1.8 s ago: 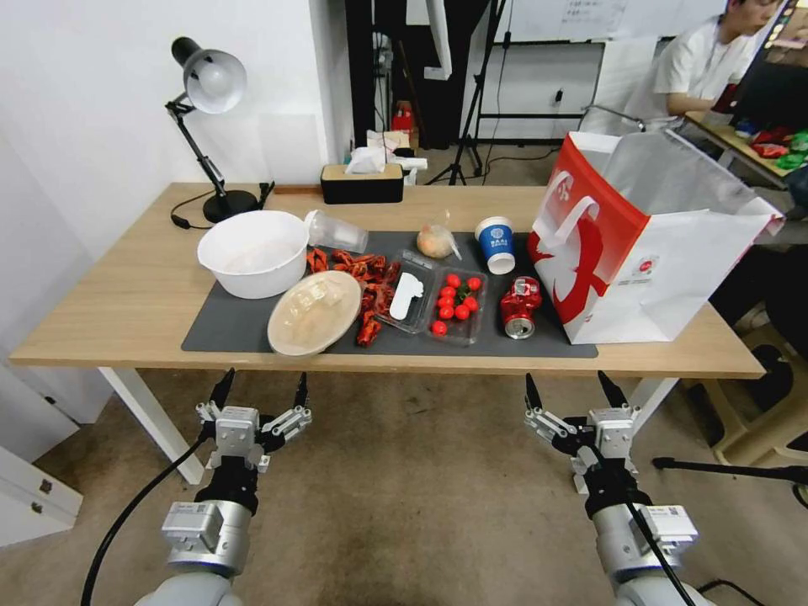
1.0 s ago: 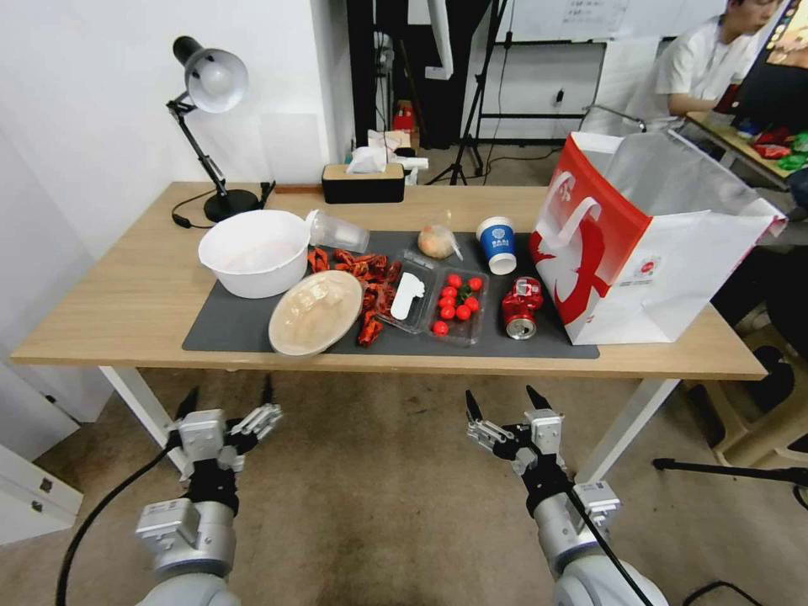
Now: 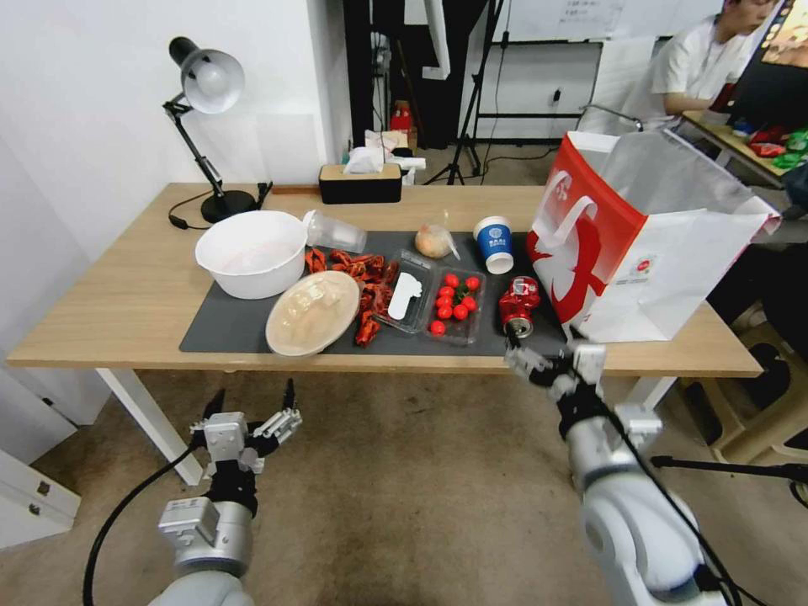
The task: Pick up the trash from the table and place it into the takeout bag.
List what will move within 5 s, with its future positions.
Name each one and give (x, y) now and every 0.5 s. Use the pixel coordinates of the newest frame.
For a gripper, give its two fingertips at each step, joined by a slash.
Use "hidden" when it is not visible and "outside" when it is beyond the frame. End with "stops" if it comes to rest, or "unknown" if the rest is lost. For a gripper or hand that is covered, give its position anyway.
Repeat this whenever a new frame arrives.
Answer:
crushed red soda can: (520, 307) (520, 307) (520, 307) (523, 307) (523, 291) (539, 206) (645, 146) hidden hidden hidden hidden
robot's left gripper: (224, 390)/(290, 381) (222, 399)/(287, 389) (216, 402)/(282, 391) (217, 404)/(282, 393) (218, 405)/(283, 394) (212, 402)/(278, 391) (212, 405)/(279, 394) (212, 408)/(279, 396) (206, 407)/(274, 396) (209, 403)/(276, 394) (223, 405)/(288, 399)
robot's right gripper: (570, 326)/(509, 323) (550, 287)/(496, 282) (550, 306)/(497, 297) (541, 321)/(505, 313) (538, 316)/(509, 310) (555, 196)/(519, 199) (656, 173)/(616, 167) (673, 179)/(602, 168) (618, 169)/(546, 168) (556, 301)/(493, 311) (564, 383)/(503, 389)

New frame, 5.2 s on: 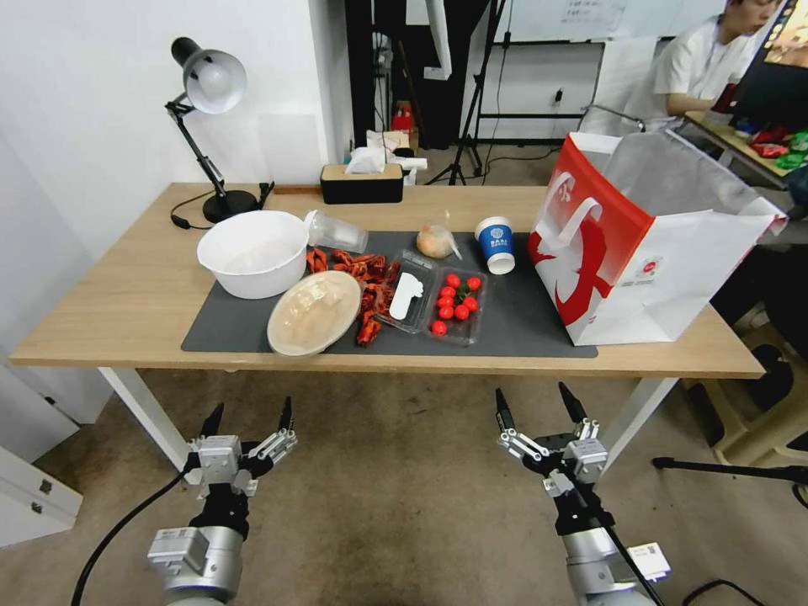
robot's left gripper: (224, 405)/(288, 399) (226, 403)/(290, 397) (223, 401)/(287, 395) (217, 403)/(281, 396) (213, 407)/(276, 399) stops
robot's right gripper: (561, 383)/(500, 390) (555, 383)/(495, 390) (499, 301)/(442, 311) (478, 258)/(426, 268) (493, 219)/(442, 228) (515, 225)/(466, 234) (522, 229)/(475, 239) (519, 234)/(473, 243) (519, 239)/(474, 246) (515, 249)/(474, 254) (507, 248)/(483, 250)

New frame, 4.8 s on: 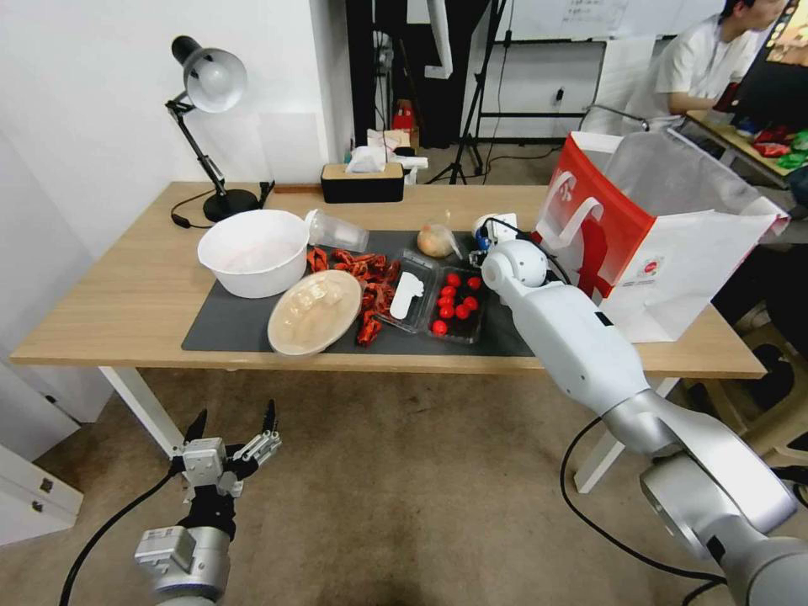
blue paper cup: (494, 242) (499, 232) (551, 167) (603, 103) (653, 116) (683, 136) hidden hidden hidden hidden hidden
robot's right gripper: (510, 250)/(479, 253) (507, 238)/(490, 240) (499, 211)/(481, 214) (547, 146)/(525, 149) (697, 117)/(667, 118) (708, 155)/(643, 156) (707, 158)/(629, 159) (688, 116)/(608, 112) (631, 217)/(560, 215) (614, 269)/(544, 266) (607, 349)/(539, 346)

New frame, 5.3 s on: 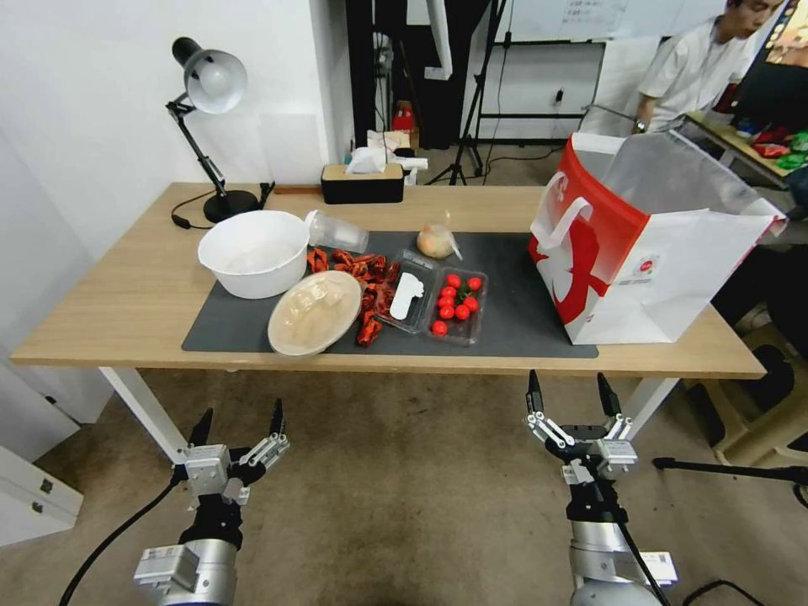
bun in plastic wrap: (436, 240) (436, 240) (436, 240) (436, 240) (436, 240) hidden hidden (438, 237) (494, 188) (551, 138) (605, 104)
robot's left gripper: (214, 410)/(279, 401) (215, 410)/(280, 401) (214, 410)/(280, 401) (213, 413)/(278, 403) (195, 412)/(264, 401) (194, 412)/(262, 400) (189, 410)/(258, 398) (175, 404)/(245, 390) (165, 401)/(235, 385) stops
robot's right gripper: (601, 374)/(536, 371) (593, 380)/(528, 378) (568, 366)/(506, 369) (507, 248)/(448, 255) (477, 198)/(424, 203) (459, 215)/(414, 217) (462, 237)/(420, 237) (454, 244)/(428, 244) (443, 226)/(438, 226) (458, 147)/(456, 147) (632, 113)/(630, 112)

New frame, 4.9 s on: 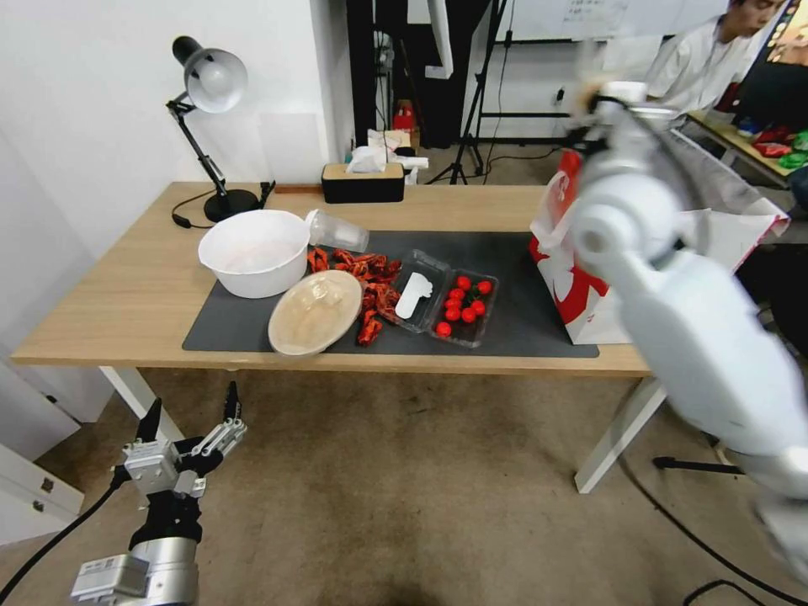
bun in plastic wrap: (596, 98) (642, 125) (670, 141) hidden hidden hidden hidden hidden hidden hidden hidden
robot's left gripper: (161, 400)/(233, 384) (175, 399)/(245, 385) (172, 398)/(243, 384) (170, 396)/(242, 381) (171, 397)/(243, 383) (177, 394)/(247, 381) (187, 395)/(254, 383) (186, 396)/(253, 384) (243, 362)/(285, 341) (264, 369)/(290, 335) (272, 363)/(298, 329)
robot's right gripper: (601, 104)/(598, 103) (673, 141)/(655, 140) (697, 145)/(634, 142) (691, 123)/(615, 115) (590, 172)/(522, 178) (574, 279)/(509, 284) (569, 364)/(507, 363) (565, 371)/(504, 369) (570, 371)/(508, 369) (564, 363)/(503, 362) (558, 359)/(499, 358)

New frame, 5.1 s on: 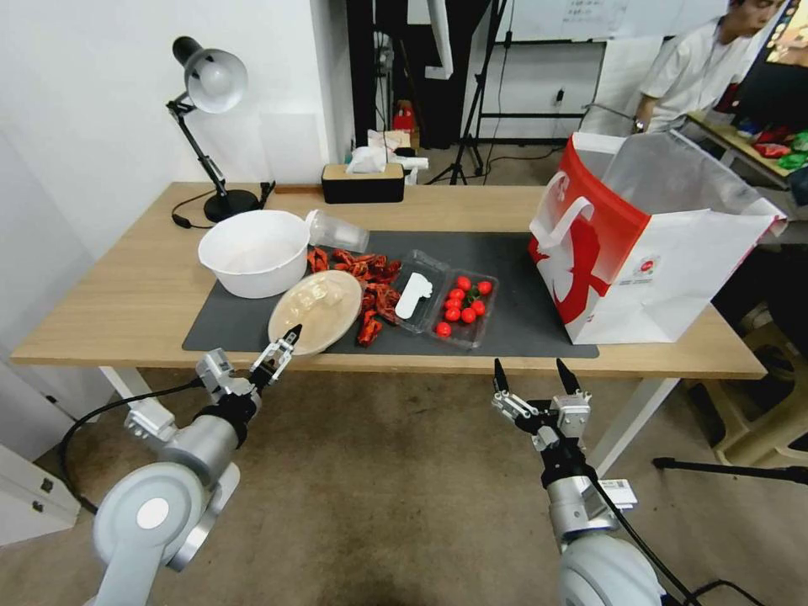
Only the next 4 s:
beige paper plate: (314, 312) (317, 311) (324, 308) (346, 259) (390, 140) (562, 102) (645, 140) hidden hidden
robot's left gripper: (275, 361)/(300, 327) (290, 348)/(308, 323) (297, 340)/(302, 334) (281, 292)/(281, 292) (333, 163)/(333, 163) (510, 109)/(510, 109) (619, 127)/(619, 127) (590, 102)/(624, 119) (451, 167)/(502, 188)
robot's right gripper: (558, 359)/(499, 359) (557, 363)/(497, 363) (558, 366)/(498, 365) (556, 363)/(496, 362) (557, 368)/(496, 367) (568, 372)/(505, 371) (580, 375)/(517, 372) (577, 376)/(516, 373) (573, 373)/(511, 371)

